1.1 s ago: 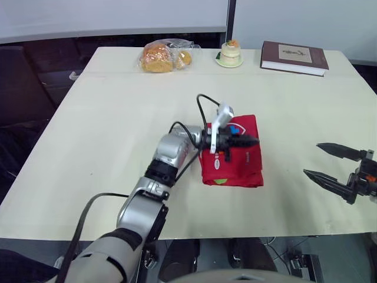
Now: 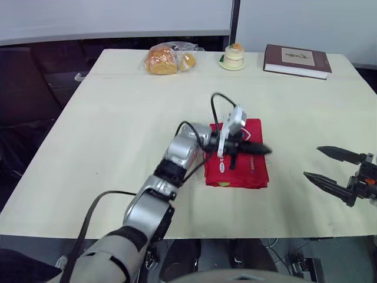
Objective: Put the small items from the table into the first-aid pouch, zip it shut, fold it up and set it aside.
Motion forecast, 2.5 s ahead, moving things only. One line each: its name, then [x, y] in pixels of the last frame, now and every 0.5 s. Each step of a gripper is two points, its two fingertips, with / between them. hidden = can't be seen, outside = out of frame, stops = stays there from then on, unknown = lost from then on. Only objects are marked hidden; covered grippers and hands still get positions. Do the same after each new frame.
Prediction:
red first-aid pouch: [236, 154] [234, 153] [233, 154] [233, 154] [237, 150] [257, 129]
left gripper: [272, 150]/[272, 152] [249, 126]/[250, 128] [229, 115]/[230, 117] [202, 120]/[204, 131] [180, 129]/[181, 160] [184, 119]/[187, 152]
right gripper: [316, 148]/[303, 173] [318, 147]/[304, 172] [313, 146]/[299, 169] [287, 143]/[274, 160] [265, 150]/[253, 158] [268, 139]/[264, 142]

